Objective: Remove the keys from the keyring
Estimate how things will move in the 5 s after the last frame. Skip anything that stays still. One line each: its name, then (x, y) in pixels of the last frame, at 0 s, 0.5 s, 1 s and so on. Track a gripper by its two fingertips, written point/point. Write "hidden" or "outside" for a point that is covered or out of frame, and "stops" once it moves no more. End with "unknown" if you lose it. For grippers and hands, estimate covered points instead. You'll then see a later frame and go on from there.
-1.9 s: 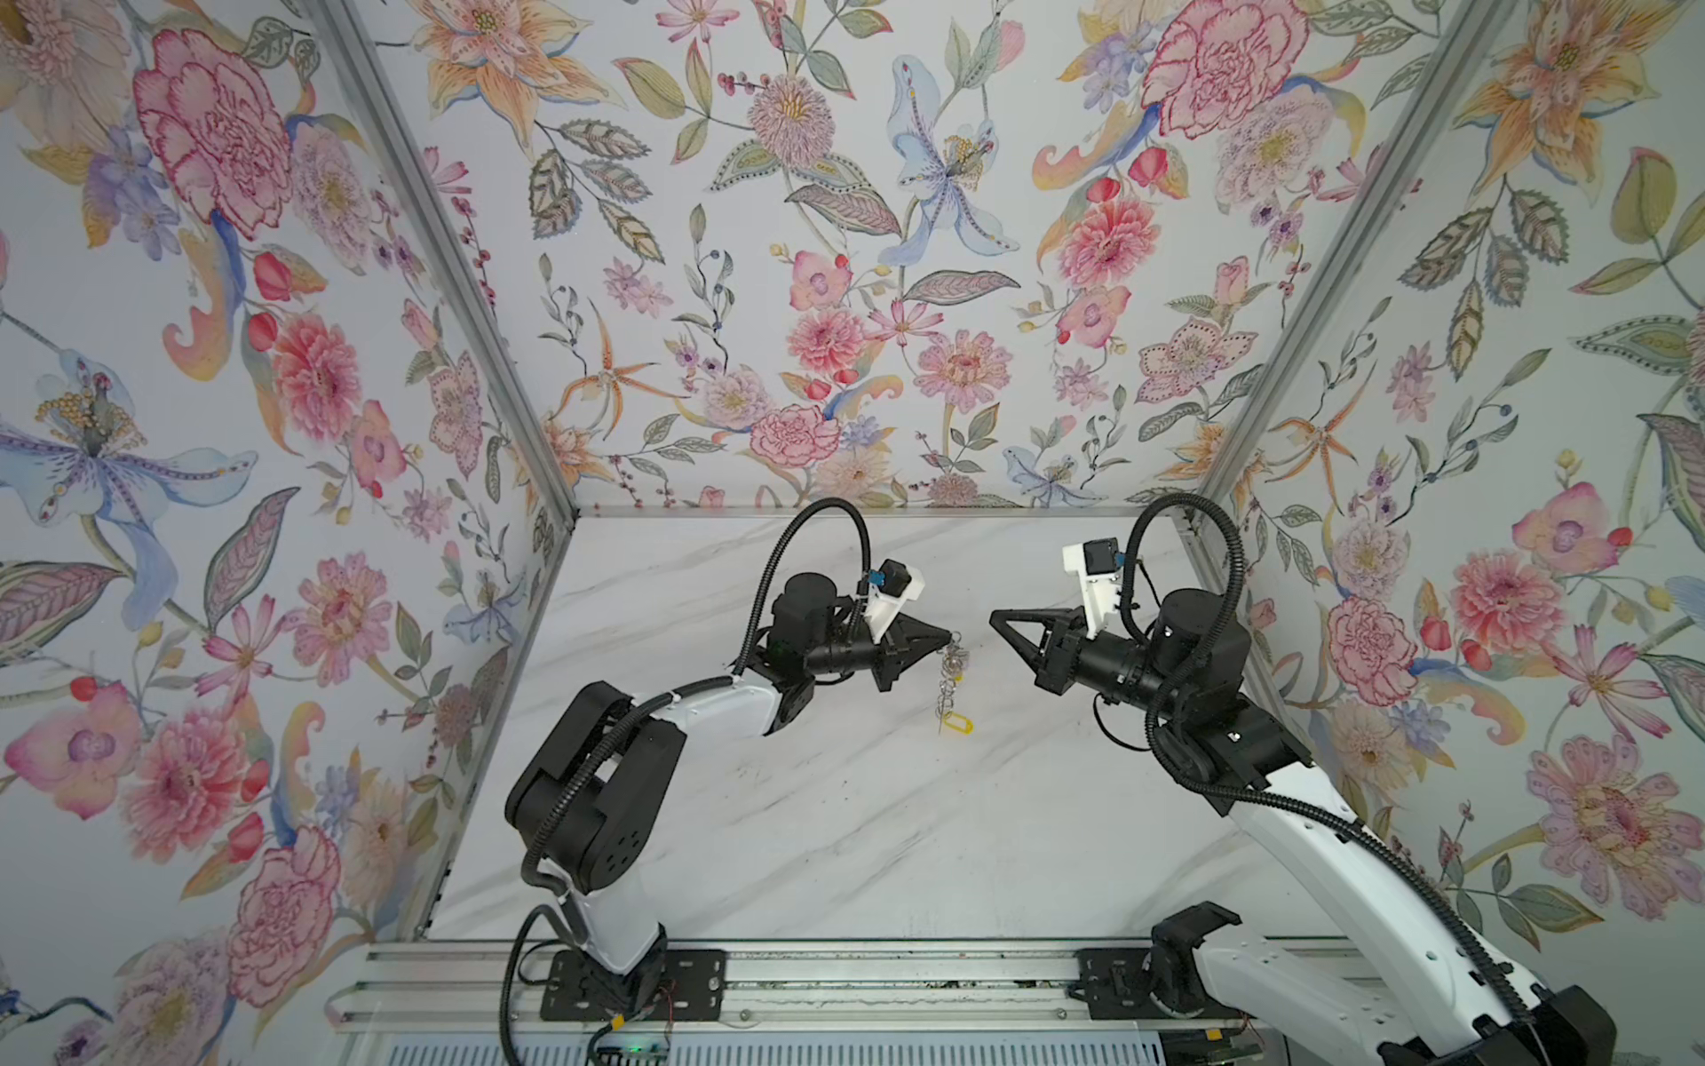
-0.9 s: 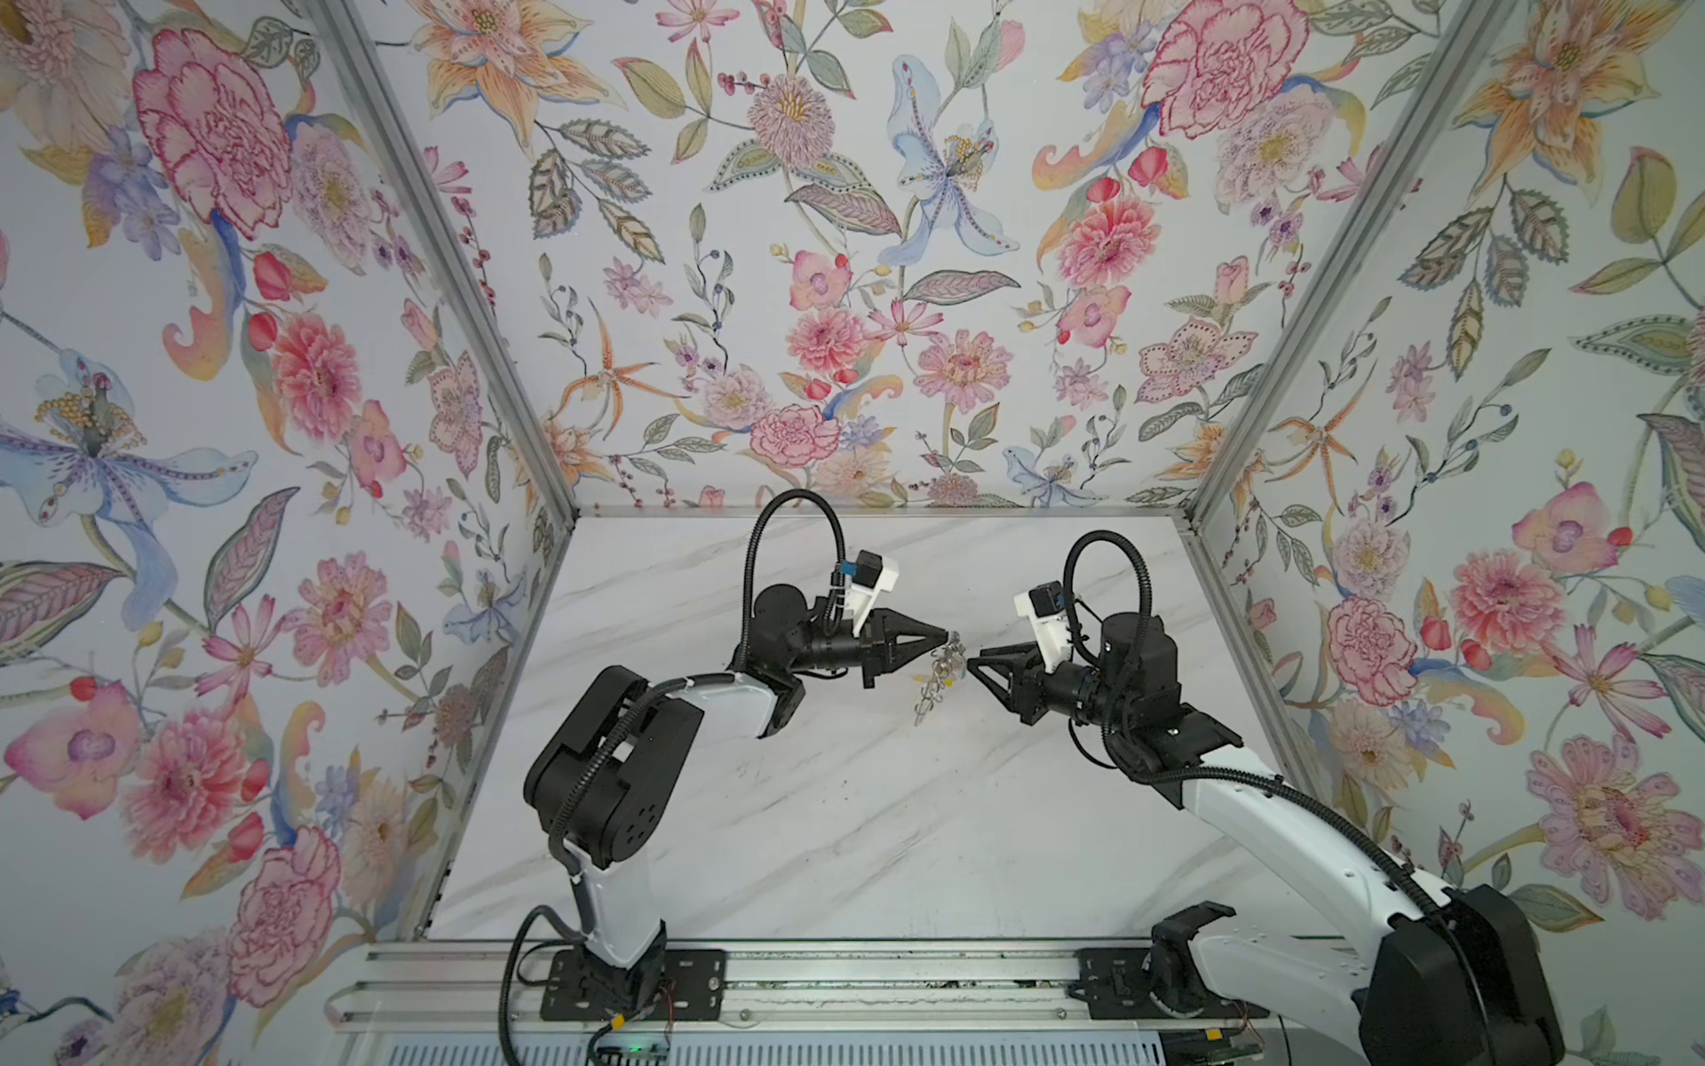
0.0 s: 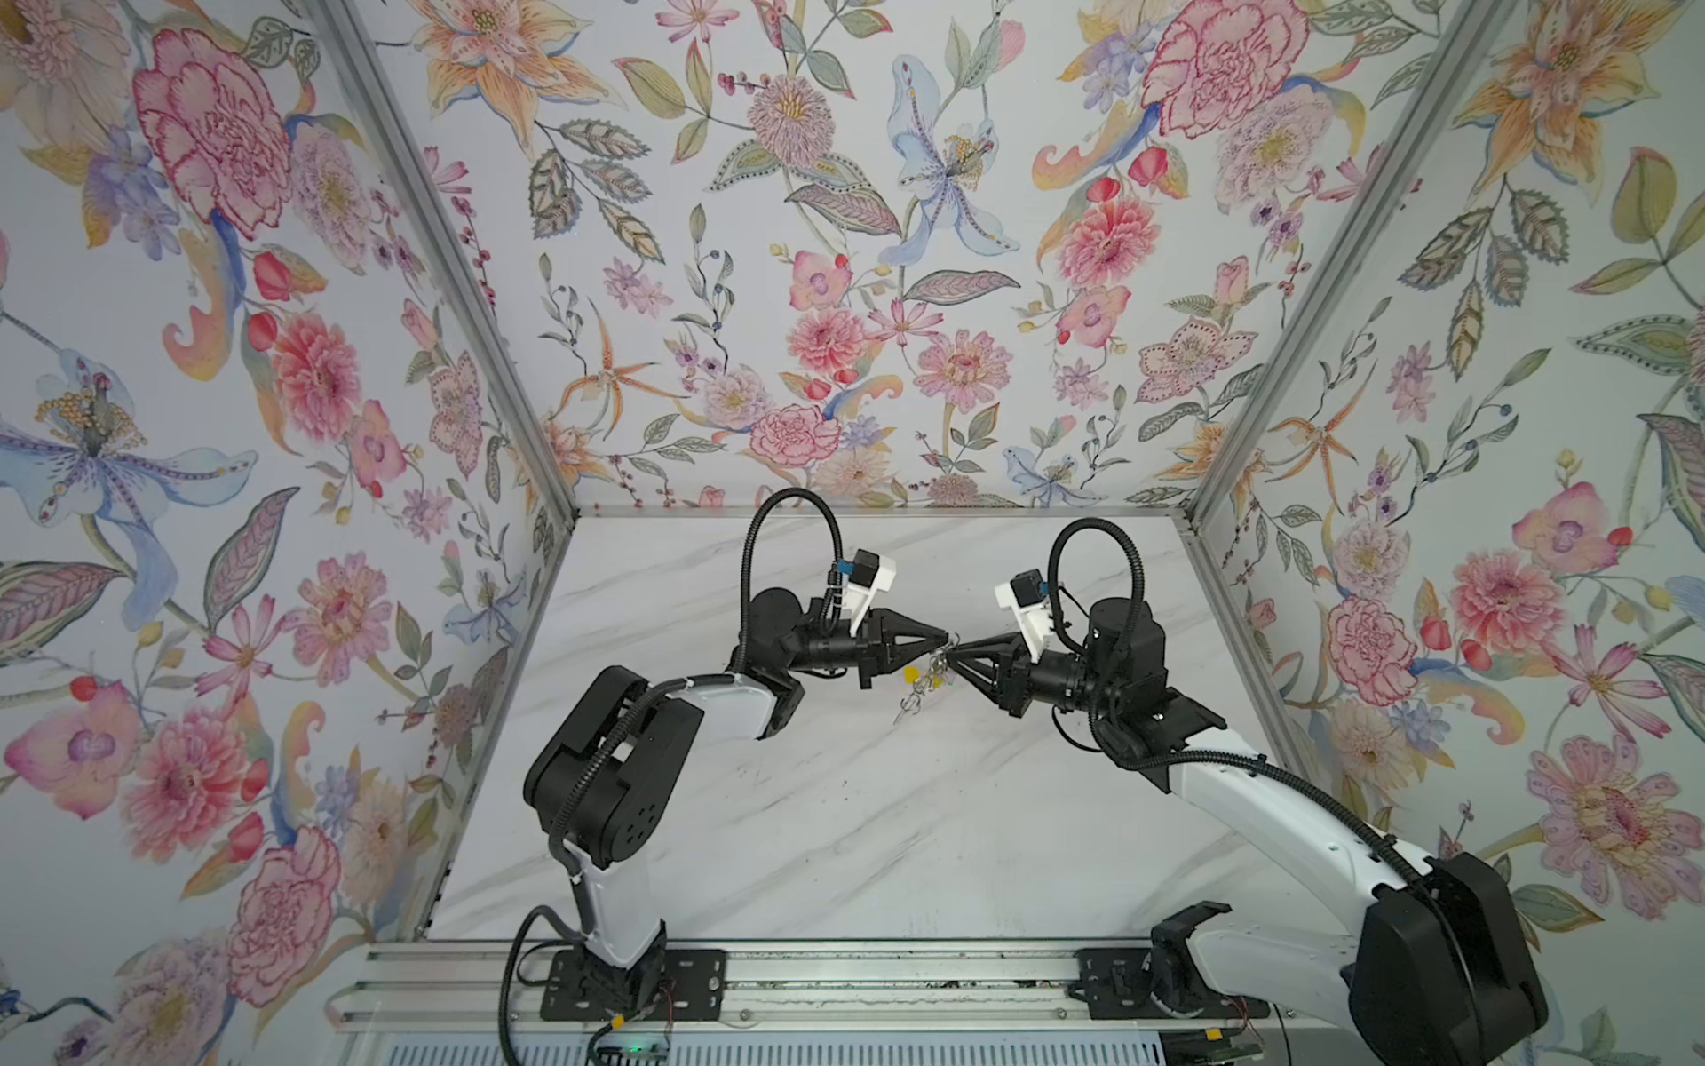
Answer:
large metal keyring with coloured tags: (924, 682) (922, 685) (923, 689) (924, 693) (927, 698) (931, 705) (935, 712) stops
key with lilac tag: (940, 666) (940, 669) (946, 669) (951, 669) (949, 674) (946, 681) (943, 688) (951, 692) (952, 702) (954, 712) (948, 698)
robot's left gripper: (945, 637)/(945, 637) (941, 636)/(941, 637) (939, 638)/(940, 639) (940, 640)/(940, 641) (934, 644)/(934, 645) (935, 656)/(935, 657) (935, 659)/(935, 660) (938, 662)/(937, 663) (971, 663)/(971, 664) (950, 693)/(950, 694) (946, 677)/(946, 679)
robot's right gripper: (947, 657)/(952, 651) (950, 652)/(950, 651) (964, 645)/(964, 645) (967, 645)/(967, 645) (959, 644)/(959, 644) (954, 654)/(954, 654) (951, 657)/(951, 657) (956, 658)/(956, 658) (962, 622)/(962, 622) (976, 628)/(977, 628) (974, 682)/(990, 677)

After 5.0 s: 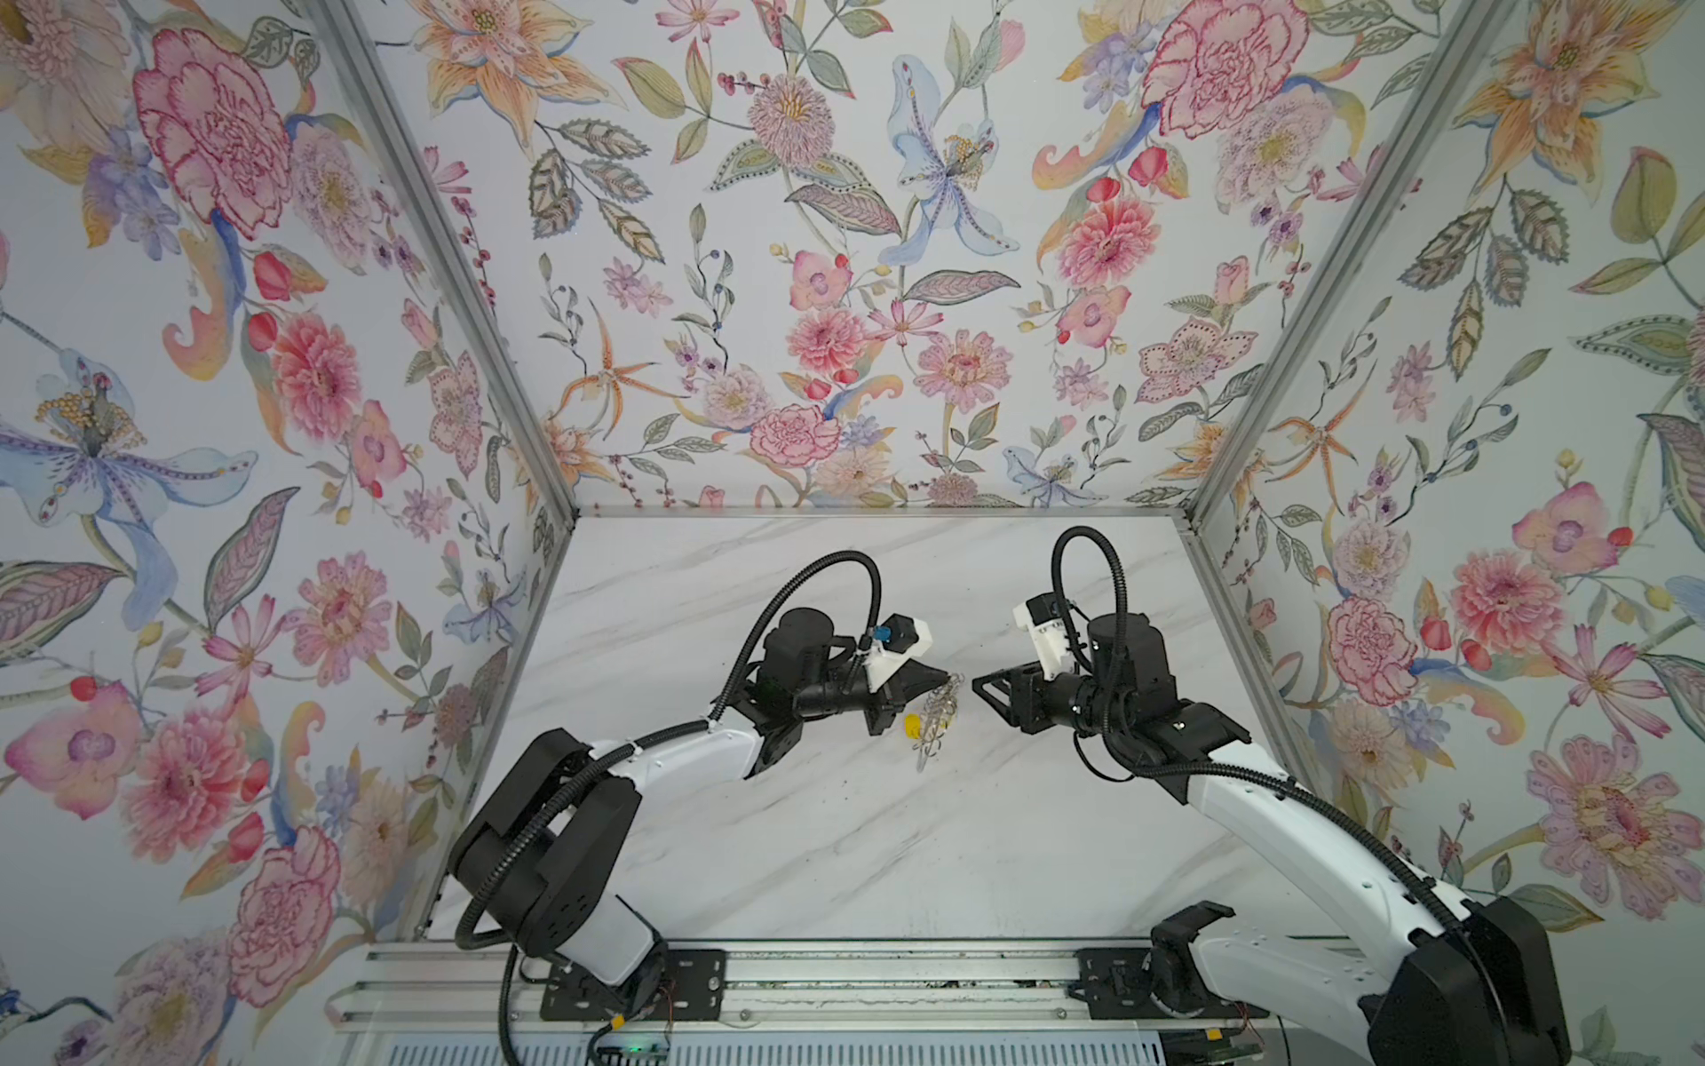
key with lilac tag: (948, 698) (951, 690) (948, 693) (932, 680) (924, 660) (918, 653) (914, 666) (915, 667) (917, 665) (922, 665) (935, 670)
robot's left gripper: (946, 677)/(946, 679) (942, 676)/(942, 677) (937, 671)/(937, 672) (936, 669)/(936, 671) (936, 655)/(937, 656) (937, 655)/(938, 656) (933, 669)/(933, 669) (930, 669)/(930, 670) (930, 662)/(930, 663) (928, 660)/(928, 661) (899, 636)/(902, 648)
robot's right gripper: (974, 682)/(990, 677) (955, 668)/(970, 662) (946, 682)/(956, 675) (943, 670)/(952, 660) (931, 646)/(943, 637) (926, 641)/(937, 635) (923, 656)/(932, 650) (922, 659)/(931, 651) (929, 667)/(934, 663) (933, 661)/(933, 661) (946, 653)/(946, 653)

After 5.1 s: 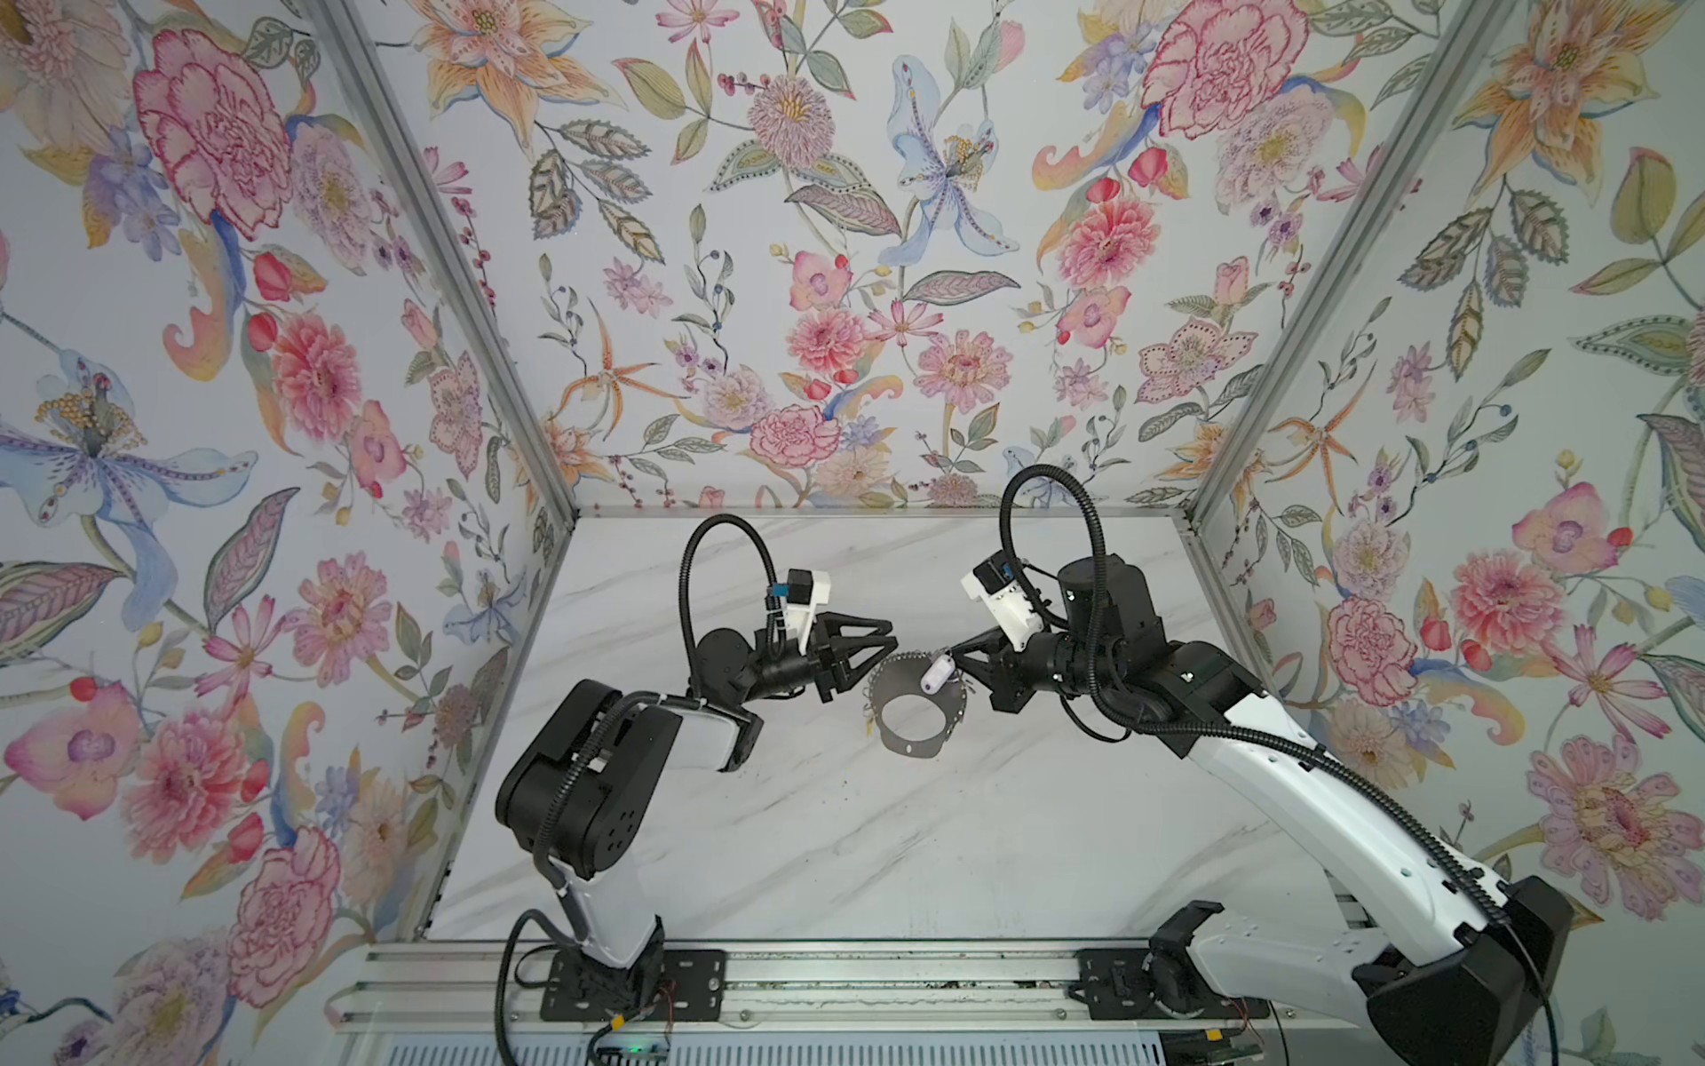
large metal keyring with coloured tags: (914, 704) (924, 717) (933, 727) (935, 722) (937, 718) (942, 713) (949, 714) (951, 725) (954, 717) (954, 695) (959, 672)
robot's left gripper: (891, 627)/(896, 643) (899, 629)/(907, 650) (915, 662)/(925, 688) (928, 670)/(938, 693) (933, 683)/(934, 685) (938, 680)/(939, 683) (942, 679)/(942, 682) stops

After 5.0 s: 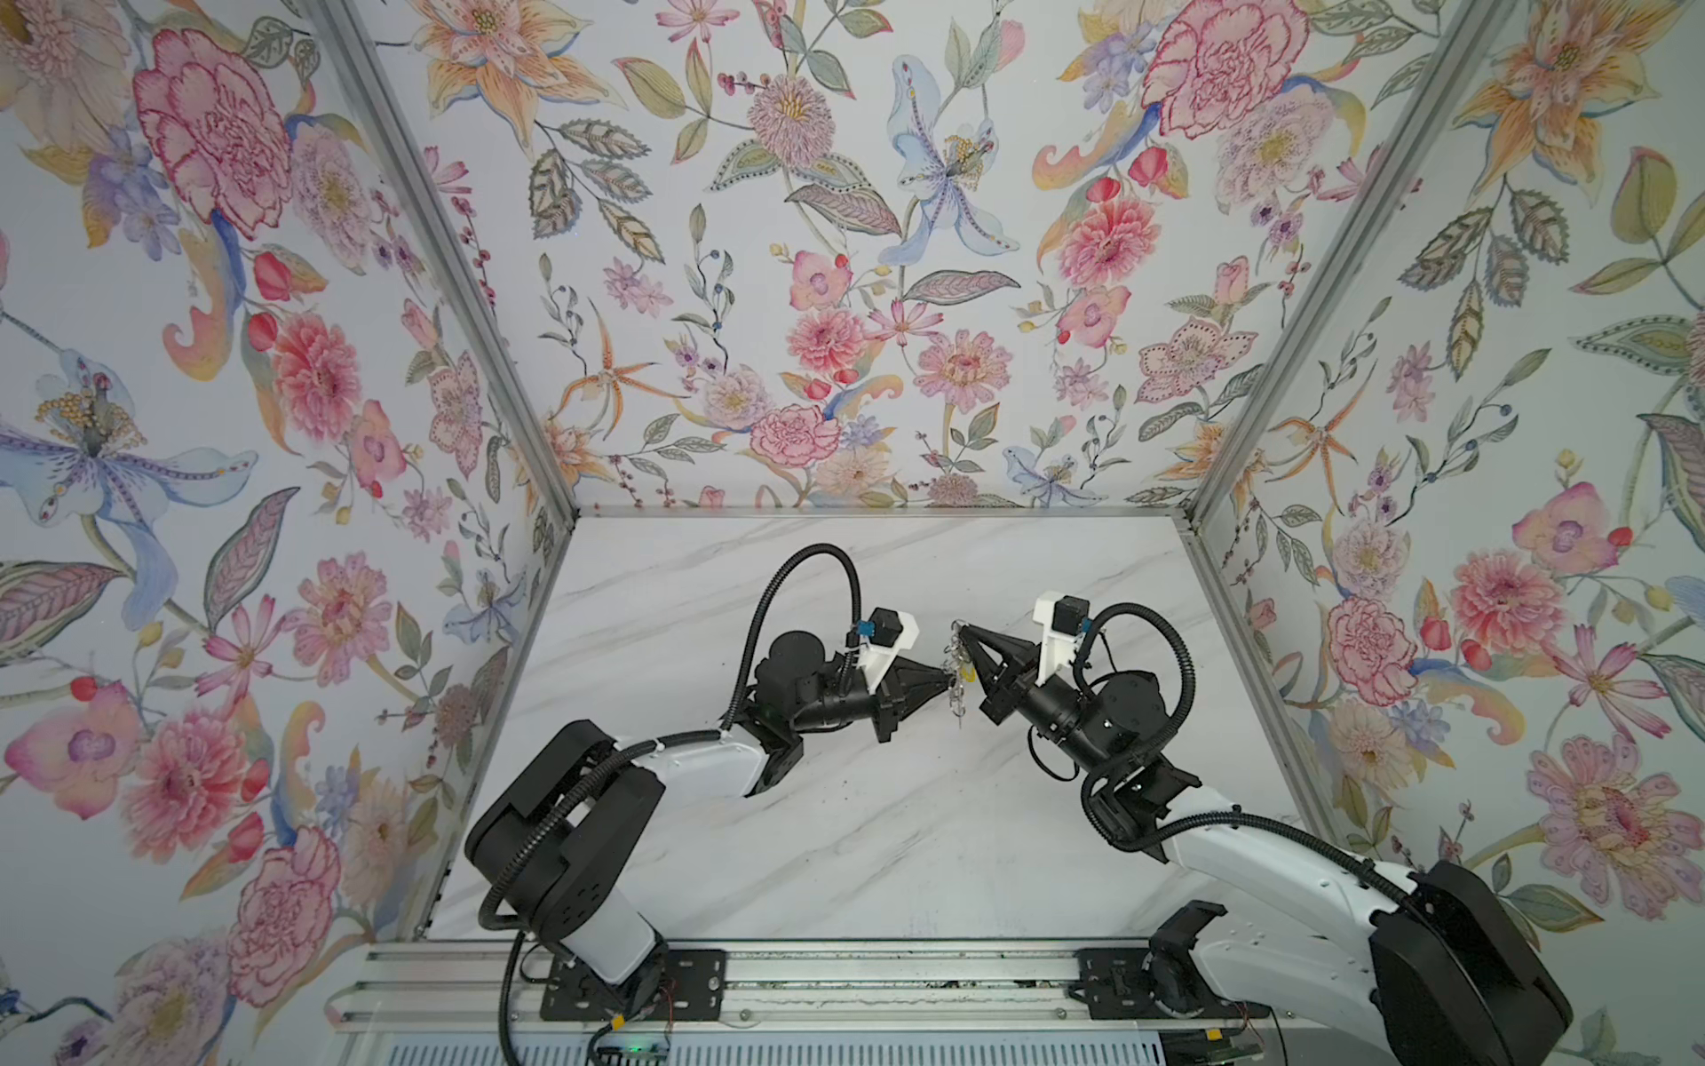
large metal keyring with coloured tags: (959, 672) (1015, 682) (1026, 706) (1009, 690) (995, 676) stops
key with lilac tag: (948, 669) hidden hidden hidden (802, 677) stops
robot's left gripper: (954, 680)/(955, 682) (869, 655)/(871, 656) (819, 677)/(821, 678) (800, 659)/(803, 660) (758, 649)/(781, 653) (718, 647)/(754, 651) (632, 652)/(702, 650) (604, 677)/(676, 668) (582, 675)/(656, 661) (604, 681)/(675, 673) (626, 653)/(696, 655)
robot's right gripper: (963, 629)/(963, 629) (1047, 632)/(1047, 632) (1060, 675)/(1061, 675) (1030, 639)/(1030, 639) (997, 617)/(997, 616) (994, 610)/(1012, 608) (1041, 606)/(1073, 602) (1115, 630)/(1176, 639) (1105, 644)/(1169, 649) (1101, 659)/(1163, 663) (1091, 655)/(1158, 657)

